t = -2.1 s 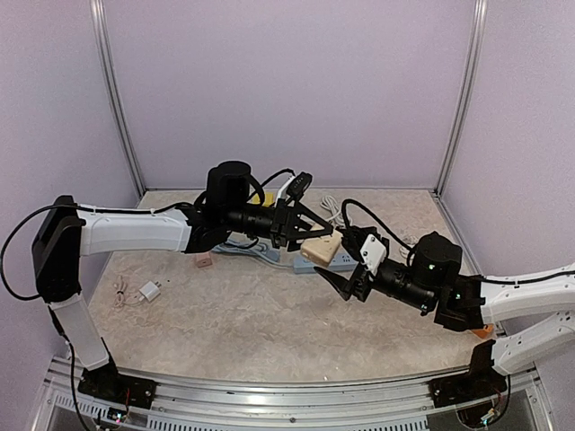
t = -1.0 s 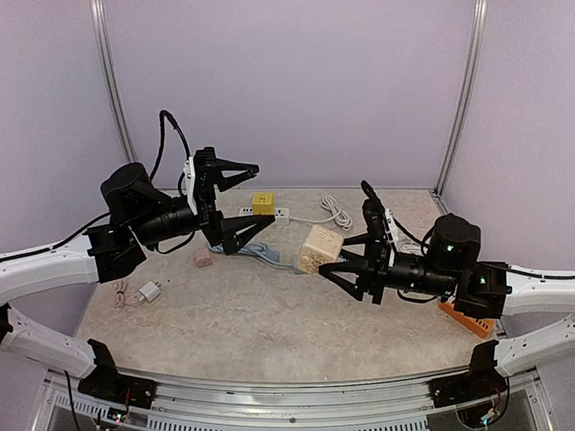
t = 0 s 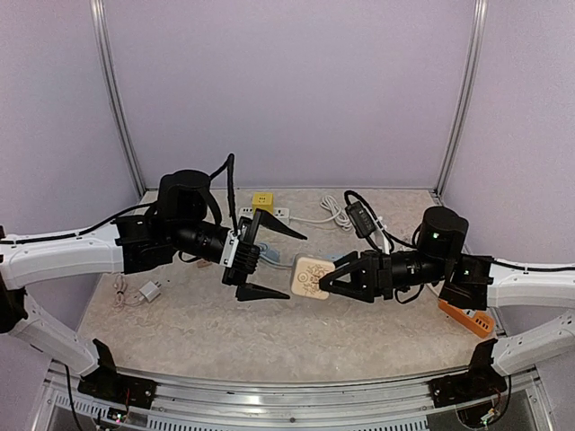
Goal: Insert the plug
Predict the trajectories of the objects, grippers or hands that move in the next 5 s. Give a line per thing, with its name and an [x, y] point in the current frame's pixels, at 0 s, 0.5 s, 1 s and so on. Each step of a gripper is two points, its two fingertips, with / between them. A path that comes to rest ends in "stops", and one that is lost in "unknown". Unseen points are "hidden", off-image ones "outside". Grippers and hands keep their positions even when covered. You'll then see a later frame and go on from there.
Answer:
beige cube plug adapter: [313, 277] [314, 277] [315, 277] [315, 282] [314, 289] stops
robot's left gripper: [306, 241]/[289, 297] [308, 257]/[292, 300] [310, 259]/[299, 291] [309, 267]/[299, 298] [305, 277]/[296, 304] [304, 282]/[296, 307] [305, 281]/[297, 305] stops
robot's right gripper: [321, 281]/[318, 276] [323, 282]/[318, 277] [324, 283]/[318, 279] [327, 288]/[322, 272] [327, 292]/[327, 265] [326, 303]/[323, 264] [321, 312]/[318, 274] [309, 309]/[314, 268] [312, 315]/[318, 279] stops

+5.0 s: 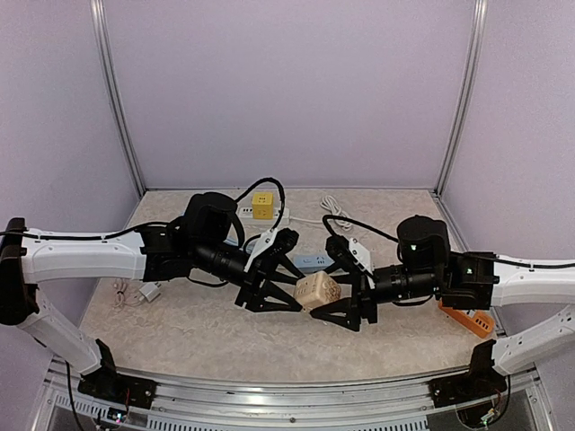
beige cube plug adapter: [317, 292] [318, 291] [340, 263] [359, 249] [373, 240] [382, 236] [388, 235] [394, 234] [402, 230] [411, 227] [414, 221]
light blue power strip: [325, 262] [325, 262] [325, 262] [325, 262] [325, 262] [325, 262] [325, 262] [325, 262] [325, 267] [325, 272] [319, 291]
robot's left gripper: [306, 284]/[301, 307] [305, 273]/[300, 310] [266, 225]/[280, 252] [263, 214]/[279, 225] [268, 220]/[281, 237] [286, 217]/[295, 241] [299, 244]/[302, 271] [302, 238]/[307, 264] [314, 249]/[316, 273] [314, 263]/[314, 281] [314, 279]/[311, 295]
robot's right gripper: [312, 314]/[317, 279] [315, 307]/[318, 284] [333, 274]/[345, 256] [349, 251]/[366, 240] [357, 236]/[376, 230] [363, 239]/[382, 236] [370, 239]/[389, 236] [375, 236]/[394, 234] [394, 232]/[413, 231] [405, 226]/[424, 226] [405, 220]/[424, 219]

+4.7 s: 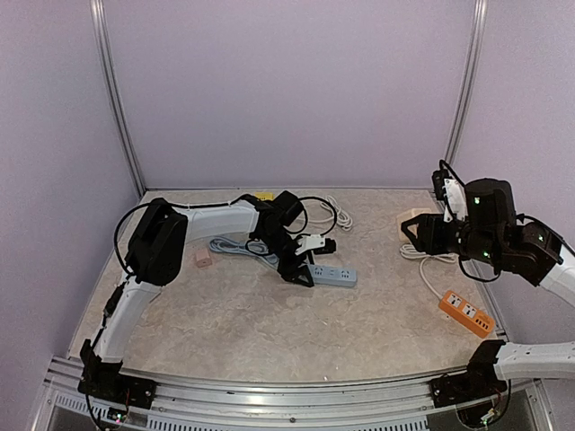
beige cube plug adapter: [415, 225] [414, 218] [413, 215] [412, 215] [413, 216] [412, 219] [414, 217] [416, 213] [420, 210] [423, 207] [426, 206]
light blue power strip: [324, 275] [314, 307] [308, 323] [306, 326] [305, 326] [305, 326] [308, 321] [312, 316] [324, 317] [333, 317] [333, 320]
robot's left gripper: [314, 271]/[312, 287] [311, 298]/[308, 313] [300, 306]/[302, 332] [266, 240]/[300, 247] [225, 261]/[257, 244] [232, 275]/[256, 261] [253, 266]/[260, 262] [292, 250]/[300, 248] [322, 244]/[328, 243] [350, 243]/[356, 243] [345, 248]/[367, 249]
robot's right gripper: [405, 225]/[424, 224] [405, 219]/[425, 219] [401, 214]/[419, 213] [401, 215]/[420, 213] [404, 217]/[422, 215] [402, 219]/[421, 217] [402, 217]/[421, 215] [406, 213]/[425, 211] [411, 210]/[430, 208] stops

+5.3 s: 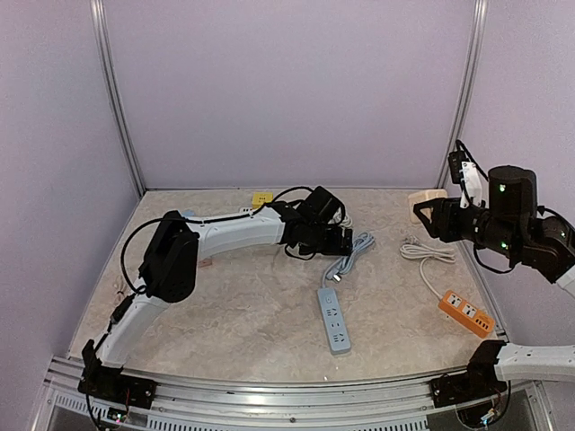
beige cube plug adapter: [428, 206] [424, 207] [420, 208] [419, 209] [419, 208] [421, 212] [421, 216] [414, 221] [384, 223] [368, 224] [365, 227]
light blue power strip: [333, 320] [333, 320] [333, 320] [330, 319] [320, 317] [312, 311] [305, 304] stops
robot's left gripper: [320, 250]/[352, 250] [310, 273]/[348, 266] [301, 296]/[337, 293] [312, 308]/[341, 308] [316, 305]/[333, 308] [313, 294]/[325, 304] [302, 282]/[326, 302] [285, 249]/[316, 269] [248, 271]/[279, 288] [253, 265]/[284, 281] [252, 263]/[283, 280]
robot's right gripper: [417, 207]/[437, 205] [413, 208]/[432, 207] [410, 209]/[429, 208] [408, 210]/[426, 208] [410, 209]/[428, 207] [412, 209]/[431, 208] [411, 218]/[429, 216] [404, 223]/[422, 221] [372, 224]/[391, 218] [357, 229]/[375, 222] [353, 233]/[371, 226]

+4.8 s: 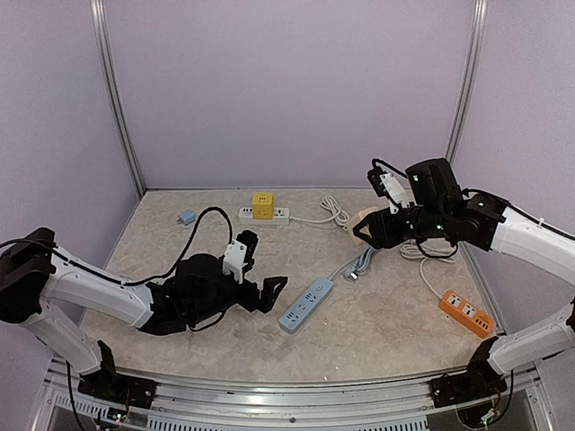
beige cube plug adapter: [367, 225] [361, 229] [358, 232] [355, 233] [352, 235] [341, 240] [327, 261] [319, 276] stops
robot's left gripper: [254, 262]/[286, 280] [251, 267]/[285, 283] [250, 275]/[283, 292] [246, 273]/[275, 287] [245, 279]/[272, 295] [249, 287]/[276, 305] [259, 297]/[289, 320] [273, 302]/[302, 327] [274, 304]/[303, 329] [278, 306]/[304, 329] [282, 306]/[307, 328]
robot's right gripper: [357, 230]/[374, 223] [348, 239]/[365, 231] [347, 238]/[364, 230] [345, 240]/[361, 232] [341, 242]/[357, 233] [329, 246]/[345, 236] [313, 276]/[327, 263] [309, 290]/[322, 276] [302, 286]/[314, 273] [301, 286]/[314, 273] [305, 293]/[318, 280]

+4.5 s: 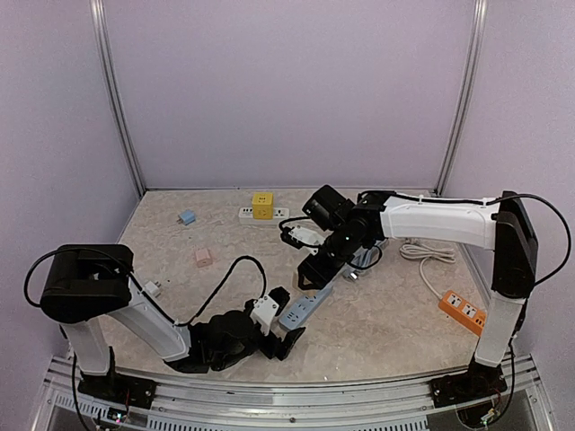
beige cube plug adapter: [314, 273] [314, 277] [314, 281] [315, 283] stops
robot's left gripper: [278, 306]/[304, 329] [282, 305]/[307, 327] [280, 304]/[305, 324] [268, 306]/[293, 324] [267, 303]/[292, 321] [265, 303]/[291, 321] [261, 300]/[288, 317] [237, 278]/[269, 289] [211, 268]/[243, 271] stops
robot's right gripper: [301, 286]/[314, 273] [305, 293]/[318, 279] [304, 293]/[317, 279] [303, 294]/[315, 281] [307, 296]/[320, 282] stops

